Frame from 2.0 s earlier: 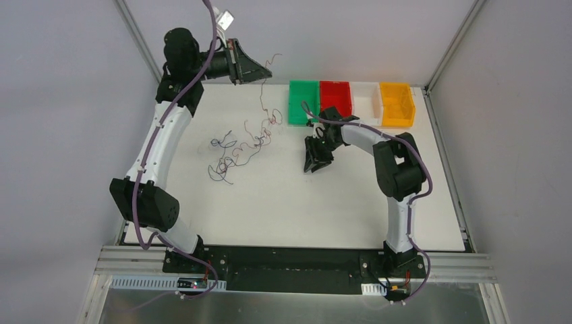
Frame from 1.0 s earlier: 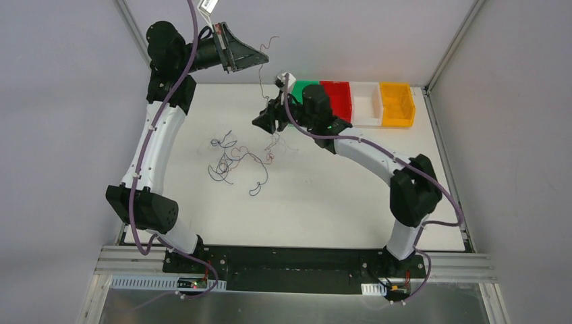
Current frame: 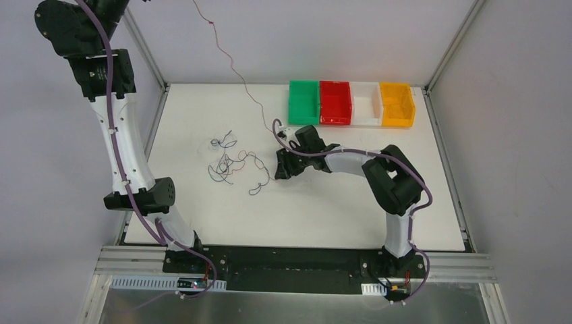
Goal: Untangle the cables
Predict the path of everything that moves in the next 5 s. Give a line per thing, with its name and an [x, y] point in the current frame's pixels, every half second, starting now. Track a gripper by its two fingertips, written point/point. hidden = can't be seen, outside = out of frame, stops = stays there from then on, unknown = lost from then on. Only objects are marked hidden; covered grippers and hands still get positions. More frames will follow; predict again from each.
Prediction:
red cable: [238, 73] [237, 72] [230, 77] [246, 101] [253, 93] [255, 104] [285, 159] [294, 135] [297, 131] [298, 129] [302, 128]
red cable: [251, 167] [253, 168] [256, 171] [259, 176] [259, 175] [260, 174] stops
thin white cable: [283, 170] [289, 172] [295, 178] [281, 190] [280, 184] [285, 175] [300, 177] [289, 168] [284, 166] stops
robot's left gripper: outside outside outside [231, 33]/[231, 33] [231, 12]/[231, 11] [220, 36]/[220, 36] [257, 124]/[257, 123] [281, 116]/[281, 116] [296, 103]/[296, 103] [301, 101]/[301, 101] [302, 99]/[302, 99]
robot's right gripper: [276, 177]/[282, 173] [281, 180]/[289, 178] [294, 184]/[300, 183] [290, 165]/[303, 156] [266, 136]/[280, 130] [277, 134]/[277, 134] [324, 169]/[324, 169] [305, 119]/[305, 119] [289, 120]/[293, 121] [285, 117]/[291, 118] [289, 113]/[289, 113]

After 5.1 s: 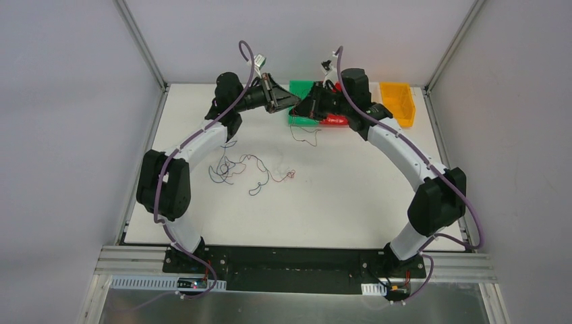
red cable: [304, 127] [334, 97] [335, 101] stops
red cable: [262, 171] [262, 171] [262, 171] [262, 171] [262, 171] [262, 171] [262, 171] [262, 171] [262, 168] [267, 146] [277, 142]
dark blue cable: [240, 173] [240, 173] [240, 173] [240, 173] [240, 173] [240, 173] [240, 173] [240, 173] [241, 173] [250, 172] [266, 171]
dark blue cable: [223, 150] [223, 150] [223, 150] [223, 150] [223, 150] [223, 150] [223, 150] [223, 150] [224, 150] [228, 151] [237, 151]
thin white cable: [282, 166] [282, 166] [282, 166] [282, 166] [282, 166] [282, 166] [282, 166] [282, 166] [282, 162] [288, 139] [294, 135]
thin white cable: [211, 150] [211, 150] [211, 150] [211, 150] [211, 150] [211, 150] [211, 150] [211, 150] [212, 151] [218, 154] [229, 161]
robot's left gripper: [302, 99]/[302, 99] [268, 97]/[279, 89] [256, 102]/[271, 95] [255, 107]/[270, 101] [250, 150]/[263, 147] [253, 159]/[258, 157] [257, 157]/[264, 165] [270, 158]/[268, 170] [270, 174]/[269, 174] [286, 130]/[286, 131] [288, 124]/[288, 124]
robot's right gripper: [291, 112]/[291, 112] [325, 89]/[325, 89] [328, 89]/[329, 89] [324, 91]/[338, 92] [313, 127]/[325, 128] [293, 162]/[299, 161] [294, 159]/[300, 160] [309, 149]/[315, 150] [313, 145]/[320, 148] [306, 119]/[317, 121] [295, 112]/[306, 106]

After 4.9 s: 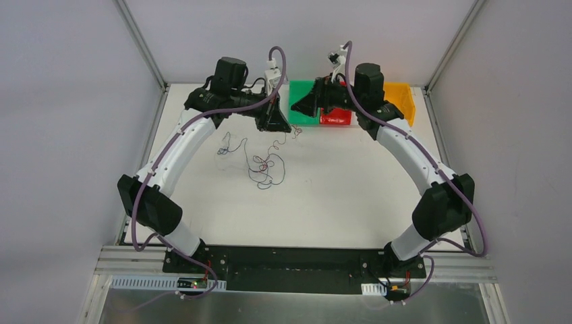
red cable: [276, 148] [273, 128] [266, 113] [253, 85] [252, 63] [251, 53] [199, 58] [239, 75] [267, 103] [280, 115] [284, 123]
dark blue cable: [266, 171] [266, 169] [266, 164] [265, 153] [267, 154] [269, 151] [274, 168] stops
dark blue cable: [237, 151] [237, 150] [237, 149] [242, 144] [250, 148] [251, 148] [254, 155] stops
thin white cable: [292, 139] [294, 133] [290, 135] [294, 173] [289, 180] stops
thin white cable: [229, 161] [229, 161] [231, 159] [239, 155] [249, 158] [249, 158] [250, 163] stops
robot's left gripper: [292, 128]/[292, 128] [285, 116]/[285, 116] [263, 78]/[264, 78] [251, 36]/[252, 36] [246, 27]/[247, 27] [241, 16]/[241, 16] outside [235, 27]/[235, 27] [270, 63]/[271, 63] [287, 83]/[287, 83] [292, 90]/[292, 90]
robot's right gripper: [292, 107]/[303, 102] [280, 125]/[293, 113] [285, 148]/[285, 148] [287, 174]/[297, 165] [264, 138]/[280, 123] [250, 133]/[253, 131] [264, 168]/[264, 168] [266, 160]/[281, 151] [273, 118]/[289, 100] [278, 114]/[296, 89] [285, 112]/[301, 85]

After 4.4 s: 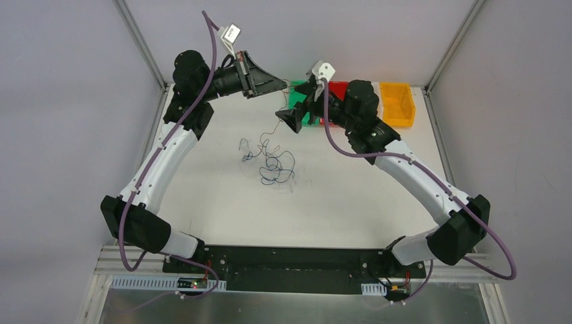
red cable: [280, 113] [283, 122] [287, 131] [301, 134] [329, 81] [338, 75] [337, 92] [337, 99] [336, 102] [336, 102] hidden
robot's left gripper: [286, 81]/[286, 81] [290, 89]/[290, 89] [294, 92]/[294, 91] [294, 90]/[295, 90] [255, 67]/[266, 66] [245, 76]/[262, 74] [242, 78]/[260, 76] [241, 86]/[258, 82] [237, 93]/[253, 88] [231, 105]/[249, 102] [243, 140]/[251, 136]
robot's right gripper: [276, 112]/[293, 89] [287, 114]/[303, 87] [280, 117]/[294, 92] [289, 98]/[289, 98] [332, 51]/[332, 51] [344, 38]/[344, 38] [338, 62]/[338, 62] [333, 86]/[333, 86] [328, 93]/[339, 94] [324, 78]/[343, 78] [297, 129]/[309, 128]

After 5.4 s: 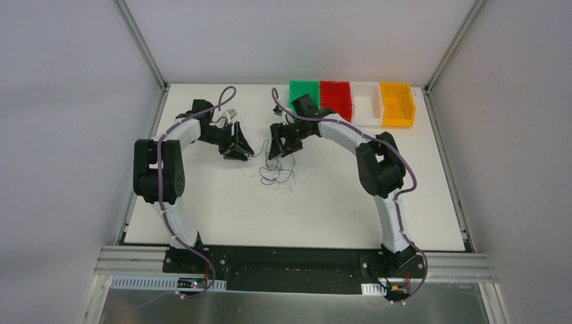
dark blue cable: [277, 168] [278, 149] [282, 120] [301, 65] [306, 56] [305, 89] [349, 79] [370, 85] [366, 100] [364, 104] hidden
dark blue cable: [256, 154] [255, 152] [251, 156] [239, 161] [233, 161] stops
thin white cable: [251, 166] [249, 164] [241, 166] [233, 176] [236, 184] [241, 183] stops
robot's left gripper: [248, 157]/[254, 152] [250, 167]/[254, 165] [238, 179]/[239, 178] [224, 185]/[224, 184] [216, 175]/[224, 170] [211, 138]/[228, 136] [219, 127]/[237, 128] [222, 121]/[241, 122] [223, 123]/[242, 123] [223, 124]/[242, 124] [214, 148]/[231, 142]
robot's right gripper: [270, 158]/[281, 156] [272, 151]/[272, 151] [289, 83]/[289, 83] [311, 27]/[311, 27] [306, 31]/[306, 31] [307, 59]/[307, 59] [366, 40]/[366, 40] [376, 54]/[376, 54] [354, 94]/[354, 94] [352, 99]/[360, 98] [351, 77]/[371, 73]

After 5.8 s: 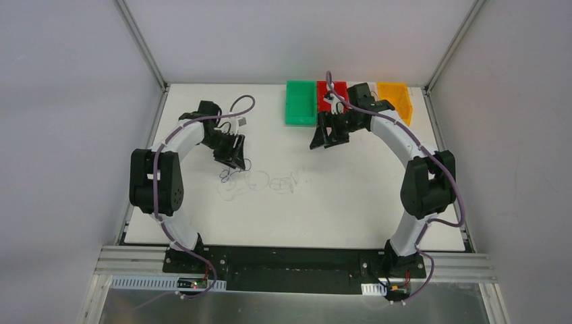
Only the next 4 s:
dark blue cable: [234, 162] [236, 168] [247, 126] [253, 110] [254, 113] [259, 126] [274, 141] [273, 147] [283, 128]
thin white cable: [241, 183] [246, 186] [255, 165] [270, 163] [281, 174] [283, 176] [284, 177] [284, 175] [283, 171]
robot's left gripper: [236, 166]/[244, 168] [240, 176]/[240, 176] [253, 118]/[253, 118] [258, 94]/[258, 94] [226, 43]/[227, 43] [246, 73]/[246, 73] [275, 111]/[275, 111] [280, 114]/[280, 114] [277, 106]/[278, 105]
robot's right gripper: [311, 147]/[323, 146] [317, 141]/[329, 140] [287, 120]/[301, 113] [253, 134]/[255, 132] [277, 182]/[281, 177] [276, 141]/[289, 122] [270, 125]/[283, 100] [268, 125]/[273, 112] [278, 117]/[278, 117]

